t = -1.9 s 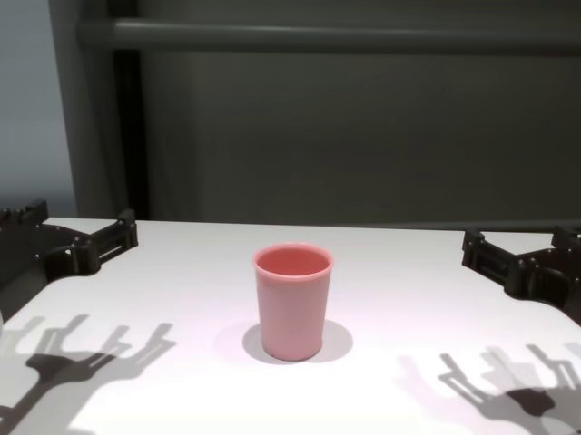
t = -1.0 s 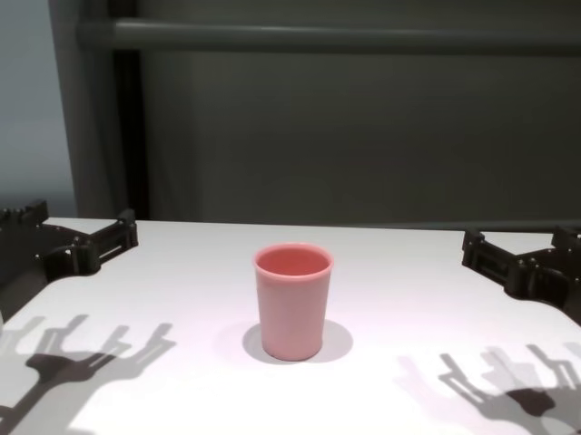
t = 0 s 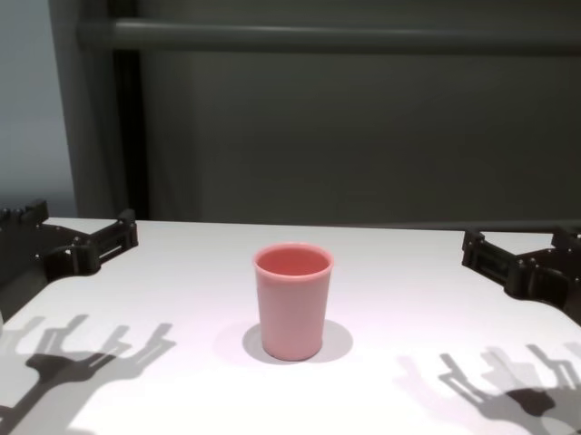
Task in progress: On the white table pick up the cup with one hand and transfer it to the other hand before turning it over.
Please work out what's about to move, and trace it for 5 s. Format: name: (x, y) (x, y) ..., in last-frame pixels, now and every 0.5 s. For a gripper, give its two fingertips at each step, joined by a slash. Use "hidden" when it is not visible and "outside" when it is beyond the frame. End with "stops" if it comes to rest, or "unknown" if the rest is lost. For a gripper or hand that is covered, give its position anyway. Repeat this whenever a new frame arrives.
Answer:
robot's left gripper: (38, 231)/(121, 239) (38, 231)/(121, 239) (38, 231)/(121, 239) (32, 229)/(115, 238) (15, 209)/(98, 222) (16, 159)/(97, 187) (41, 94)/(112, 141) (88, 39)/(145, 102) (156, 8)/(188, 90) (219, 13)/(218, 107) (265, 56)/(238, 149)

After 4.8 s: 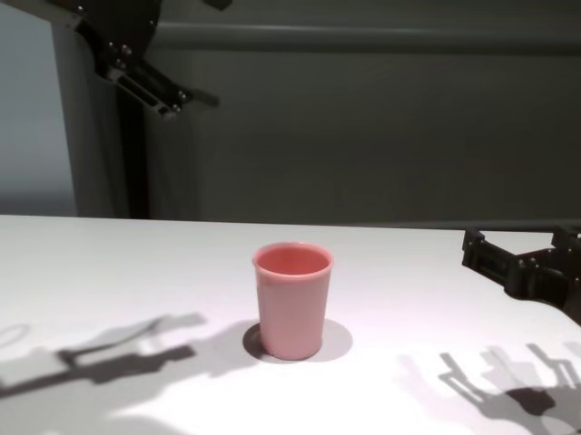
robot's left gripper: (249, 35)/(231, 129) (280, 93)/(242, 183) (290, 127)/(241, 211) (298, 143)/(244, 223) (300, 165)/(242, 240) (304, 204)/(239, 274) (317, 240)/(247, 307) (323, 267)/(251, 330) (315, 286)/(242, 345) (312, 297)/(239, 355) (317, 303)/(244, 360)

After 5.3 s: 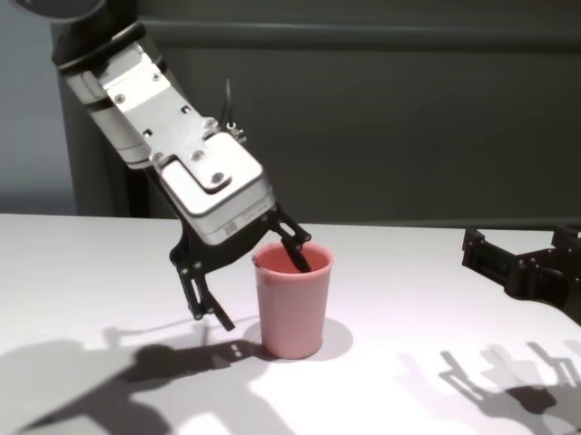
pink cup: (293, 301) (293, 301) (293, 301) (294, 294) (301, 279) (307, 235) (328, 136) (361, 42) (390, 12) (406, 0) (412, 0)
robot's left gripper: (320, 304)/(251, 357) (316, 311)/(266, 349) (301, 323)/(275, 342) (288, 329)/(279, 336) (292, 321)/(287, 326) (303, 275)/(298, 280) (329, 174)/(327, 180) (354, 60)/(355, 65) (386, 9)/(388, 13) outside outside

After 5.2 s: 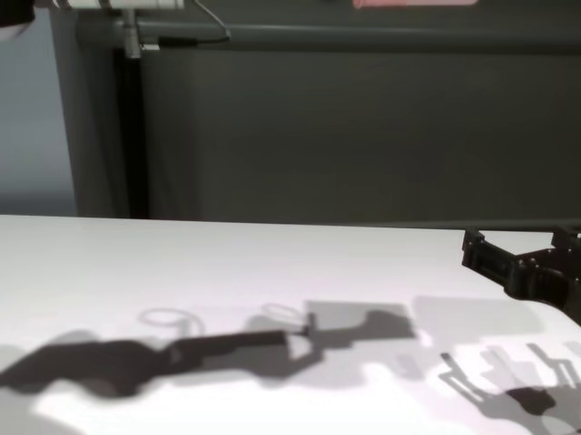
robot's right gripper: (480, 268)/(567, 267) (480, 268)/(567, 267) (480, 268)/(567, 267) (480, 268)/(567, 267) (480, 268)/(567, 267) (481, 268)/(567, 267) (487, 260)/(574, 262) (505, 211)/outside (529, 155)/outside (543, 120)/outside (546, 89)/outside

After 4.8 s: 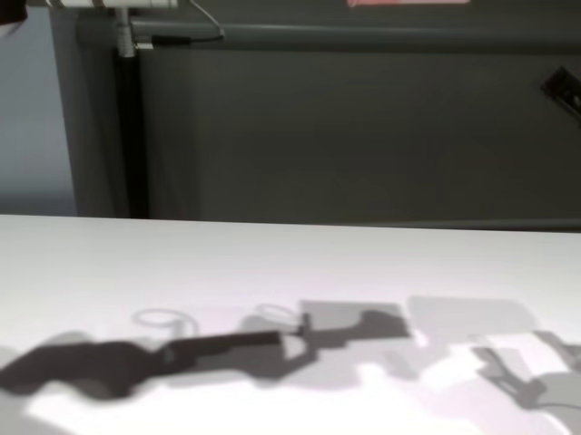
robot's right gripper: (545, 105)/outside (539, 77)/(574, 140) (513, 55)/(542, 121) (488, 38)/(514, 106) (479, 33)/(502, 101) (478, 35)/(502, 103) (508, 31)/(520, 105) (551, 36)/(542, 116) (543, 37)/(523, 119) (515, 21)/(491, 104) outside/(473, 78)

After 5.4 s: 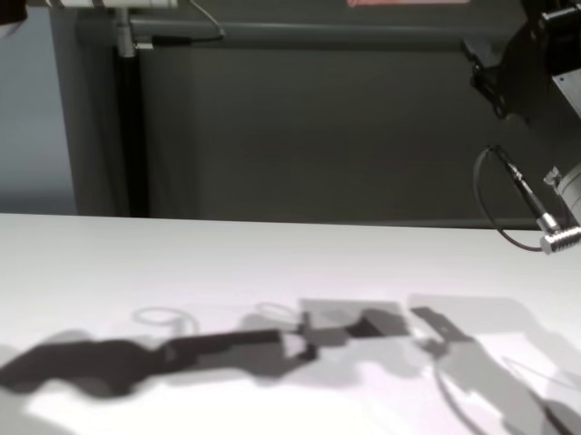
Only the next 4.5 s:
robot's right gripper: outside/(468, 66) outside/(464, 52) outside/(456, 37) outside/(448, 24) outside/(446, 15) outside/(444, 11) outside/(441, 13) outside/(435, 15) outside/(432, 16) outside/(434, 10)

